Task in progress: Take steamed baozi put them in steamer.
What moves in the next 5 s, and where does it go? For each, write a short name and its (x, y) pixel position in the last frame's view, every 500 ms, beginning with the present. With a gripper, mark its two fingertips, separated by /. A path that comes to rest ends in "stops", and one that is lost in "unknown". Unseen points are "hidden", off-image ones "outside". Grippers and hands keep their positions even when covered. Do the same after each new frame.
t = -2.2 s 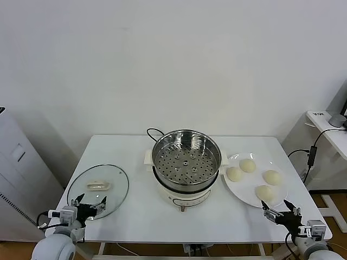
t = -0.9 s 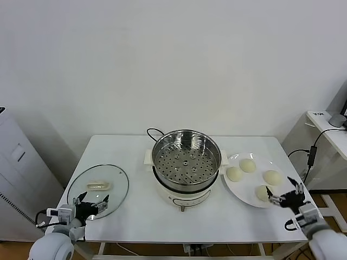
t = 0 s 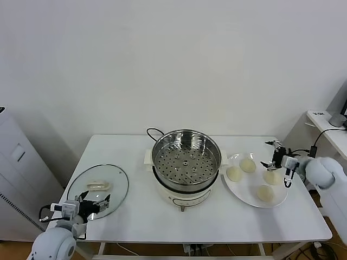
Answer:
white baozi: (248, 165) (248, 165) (248, 165) (248, 165) (247, 165) (244, 155) (228, 137) (201, 119) (187, 135) (185, 145) (186, 149)
robot's left gripper: (88, 193)/(108, 196) (89, 194)/(110, 197) (91, 195)/(111, 198) (93, 195)/(113, 198) (94, 195)/(114, 198) (93, 197)/(113, 200) (93, 198)/(113, 201) stops
robot's right gripper: (265, 145)/(261, 163) (254, 149)/(257, 166) (253, 154)/(258, 171) (249, 157)/(253, 172) (249, 161)/(251, 170) (247, 151)/(250, 160) (227, 119)/(232, 128) (195, 116)/(203, 123) (183, 136)/(193, 140) (184, 146)/(194, 149) (181, 148)/(194, 152)

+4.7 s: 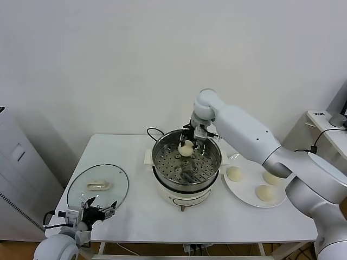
white baozi: (234, 174) (234, 174) (234, 174) (234, 174) (234, 174) (234, 174) (234, 173) (234, 171) (238, 164) (231, 139) (196, 142)
robot's right gripper: (183, 148)/(193, 151) (179, 146)/(197, 151) (194, 131)/(212, 139) (224, 133)/(240, 147) (239, 150)/(248, 166) (240, 161)/(246, 177) (236, 166)/(241, 181) (234, 170)/(237, 180) (240, 157)/(243, 167) (227, 134)/(230, 145) (192, 136)/(193, 147)

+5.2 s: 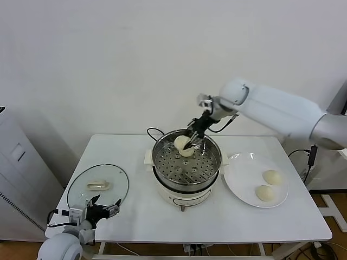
white baozi: (182, 143) (171, 154) (168, 159) stops
white baozi: (265, 193) (265, 193) (265, 193) (265, 193) (265, 193) (265, 193) (265, 193) (265, 193) (264, 188) (254, 164) (221, 141)
robot's right gripper: (182, 142)/(183, 152) (174, 152)/(174, 162) (172, 154)/(171, 168) (198, 134)/(200, 151) (245, 144)/(251, 163) (261, 168)/(270, 186) (266, 181)/(276, 199) (261, 183)/(270, 201) (264, 189)/(267, 197) (254, 162)/(258, 169) (218, 131)/(225, 139)

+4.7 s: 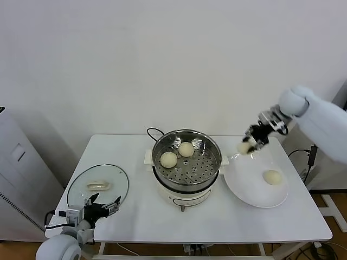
white baozi: (245, 147) (204, 136) (195, 156) (187, 176) stops
robot's right gripper: (242, 144)/(247, 152) (201, 135)/(209, 142) (183, 161)/(193, 165) (181, 181)/(192, 182) (180, 173)/(201, 176) (207, 138)/(225, 150) (245, 141)/(258, 157) (264, 156)/(274, 172) (272, 165)/(281, 182) (273, 168)/(281, 185) (273, 172)/(278, 183)

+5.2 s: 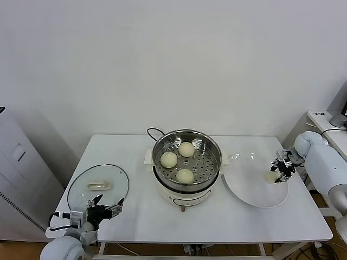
white baozi: (272, 177) (268, 167) (252, 143) (223, 136) (207, 146) (203, 156) (203, 161) stops
robot's left gripper: (102, 197)/(122, 199) (100, 197)/(121, 199) (99, 197)/(120, 199) (101, 197)/(121, 199) (100, 197)/(120, 199) (100, 196)/(120, 198) (100, 196)/(120, 199) (97, 195)/(118, 197) (94, 192)/(115, 194) (92, 187)/(113, 190) (78, 182)/(99, 189)
robot's right gripper: (273, 173)/(277, 182) (272, 165)/(275, 174) (255, 139)/(257, 148) (226, 132)/(228, 142) (209, 143)/(210, 153) (206, 153)/(207, 163) (207, 154)/(208, 169) (206, 140)/(204, 157) (212, 117)/(202, 130) (236, 118)/(221, 125) (257, 139)/(240, 143)

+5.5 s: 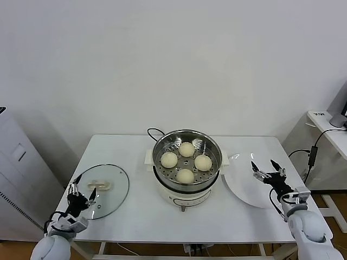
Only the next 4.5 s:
glass lid with cream handle: (98, 192) (98, 192) (98, 192) (99, 192) (98, 189) (96, 175) (107, 157) (135, 149) (160, 148) (175, 149)
robot's left gripper: (79, 176)/(94, 189) (87, 175)/(95, 188) (90, 173)/(95, 186) (93, 172)/(97, 183) (97, 175)/(99, 179) (93, 165)/(94, 165) (95, 141)/(96, 142) (128, 133)/(129, 134) (158, 130)/(158, 131) (174, 131)/(174, 132)
robot's right gripper: (272, 161)/(254, 162) (278, 170)/(260, 170) (277, 175)/(259, 174) stops

